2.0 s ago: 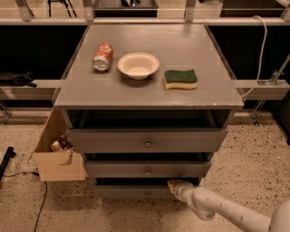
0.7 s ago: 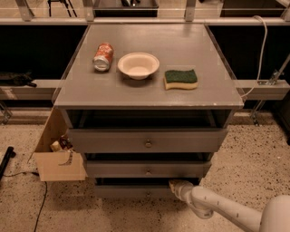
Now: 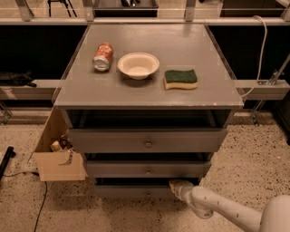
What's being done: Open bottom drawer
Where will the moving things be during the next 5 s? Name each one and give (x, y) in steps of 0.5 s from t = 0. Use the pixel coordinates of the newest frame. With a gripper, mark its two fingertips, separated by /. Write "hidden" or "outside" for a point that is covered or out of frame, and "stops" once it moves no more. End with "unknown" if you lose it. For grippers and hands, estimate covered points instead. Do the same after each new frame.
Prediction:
white gripper with yellow fingers: (169, 182)/(171, 180) (168, 182)/(170, 180) (168, 181)/(169, 180) (169, 182)/(171, 180) (174, 184)/(176, 182) (181, 191)/(182, 189) (182, 191)/(184, 189) (182, 189)/(184, 187) (181, 188)/(183, 186) (177, 194)/(187, 183) (172, 199)/(191, 180)

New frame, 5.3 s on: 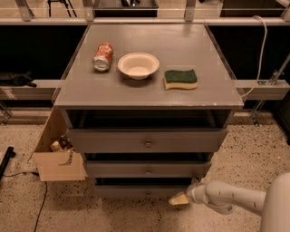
white gripper with yellow fingers: (169, 202)/(194, 179) (167, 203)/(192, 180) (165, 204)/(190, 181) (165, 207)/(189, 184) (164, 210)/(188, 187) (162, 208)/(185, 184) (159, 207)/(180, 179) stops

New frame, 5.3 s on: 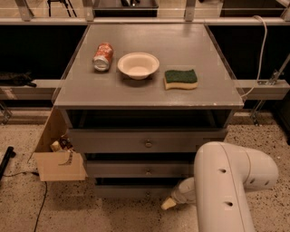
grey bottom drawer: (147, 185) (147, 185) (147, 185) (147, 185) (147, 187) (147, 188) (147, 189) (147, 190) stops
white gripper with yellow fingers: (162, 208)/(179, 181) (159, 204)/(176, 178) (159, 199)/(173, 181) (162, 196)/(172, 184) (165, 193)/(173, 183) (165, 196)/(173, 184) (165, 197)/(173, 185) (165, 199)/(173, 187) (165, 202)/(174, 189) (165, 202)/(174, 189) (162, 207)/(176, 188)

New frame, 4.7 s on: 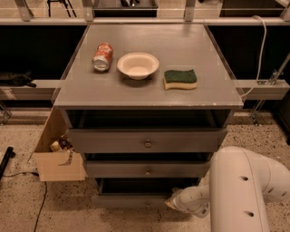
grey bottom drawer: (147, 192) (147, 192) (147, 192) (147, 193) (147, 196) (147, 197) (147, 197) (147, 197) (147, 198) (147, 200) (146, 202)
white gripper with yellow fingers: (165, 202)/(174, 189) (161, 210)/(177, 187) (163, 206)/(176, 189) (166, 204)/(176, 192) (167, 210)/(176, 196) (168, 211)/(177, 198) (167, 211)/(177, 198) (166, 215)/(178, 197) (161, 227)/(182, 196) (164, 224)/(181, 201) (167, 221)/(179, 206)

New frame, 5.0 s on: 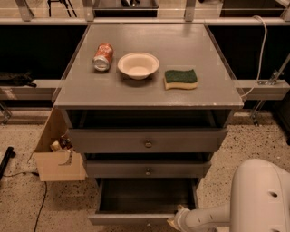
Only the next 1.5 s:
white gripper with yellow fingers: (167, 221)/(179, 206) (168, 225)/(178, 211) (171, 230)/(178, 219) (171, 230)/(178, 219)

